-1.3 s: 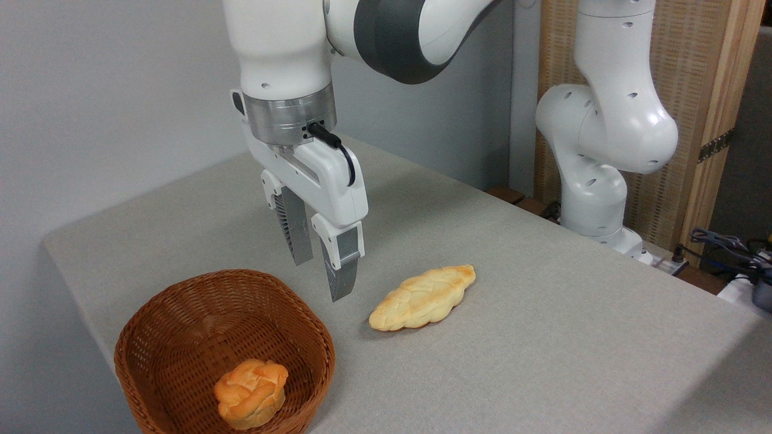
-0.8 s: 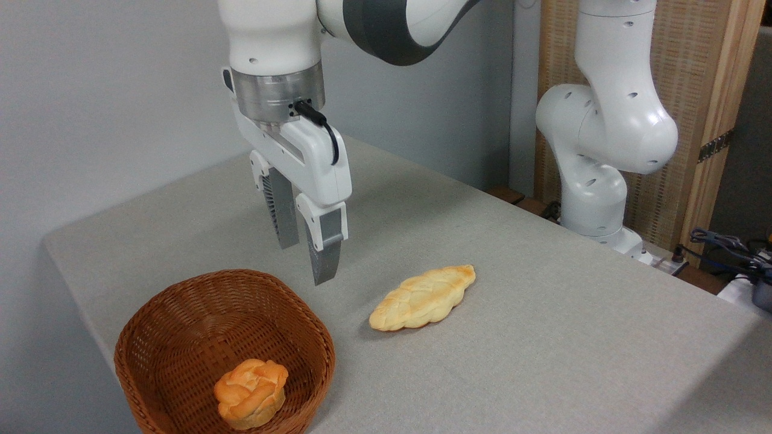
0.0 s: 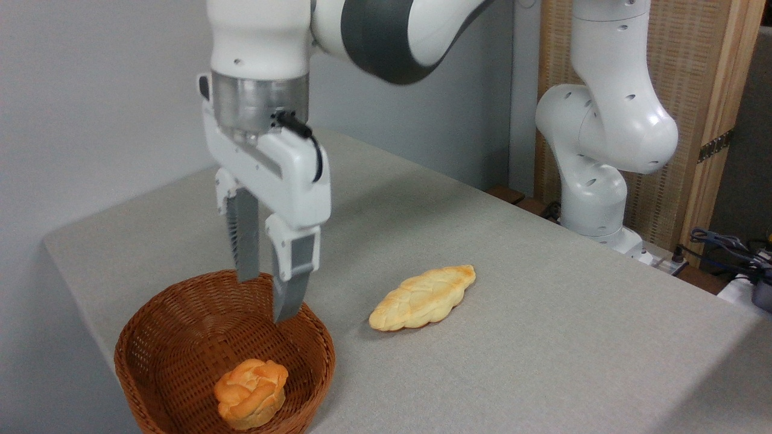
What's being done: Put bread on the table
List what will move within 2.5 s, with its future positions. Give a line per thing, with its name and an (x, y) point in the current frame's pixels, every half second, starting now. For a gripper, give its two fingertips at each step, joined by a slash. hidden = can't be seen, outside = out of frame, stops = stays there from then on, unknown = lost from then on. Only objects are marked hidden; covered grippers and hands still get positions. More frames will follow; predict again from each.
round orange-topped bread bun: (251, 393) (249, 393) (247, 392) (246, 392) (247, 386) (246, 358)
robot gripper: (247, 280)/(285, 319) (244, 314)/(277, 353) (241, 348)/(270, 387) (239, 376)/(263, 412) (240, 372)/(258, 396) (235, 340)/(258, 366)

